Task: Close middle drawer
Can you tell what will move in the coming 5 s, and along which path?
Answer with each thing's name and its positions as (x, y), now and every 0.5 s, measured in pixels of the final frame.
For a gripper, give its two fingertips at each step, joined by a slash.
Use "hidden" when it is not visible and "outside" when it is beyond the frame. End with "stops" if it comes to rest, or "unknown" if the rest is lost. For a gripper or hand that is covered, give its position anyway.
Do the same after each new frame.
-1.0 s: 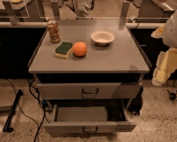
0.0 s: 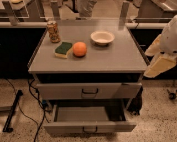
robot gripper: (145, 54)/(145, 75) (141, 75)/(141, 80) (137, 98)/(137, 102) (132, 110)/(133, 113) (131, 114)/(132, 117) (129, 121)/(130, 124) (127, 128)/(128, 131) (125, 130)/(126, 133) (123, 132)/(124, 135) (121, 133)/(121, 136) (118, 133)/(118, 136)

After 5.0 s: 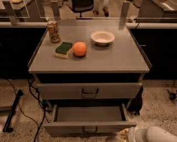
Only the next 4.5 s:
gray drawer with black handle: (90, 117) (90, 117) (90, 117) (90, 113) (90, 110) (90, 107) (90, 103) (90, 102) stops
robot gripper: (118, 133)/(118, 136) (117, 131)/(117, 134) (115, 128)/(115, 131) (113, 124)/(113, 127) (112, 121)/(111, 123) (110, 117)/(110, 119) (109, 113)/(108, 116) (108, 111)/(107, 114) (108, 111)/(107, 114) (109, 115)/(108, 118)

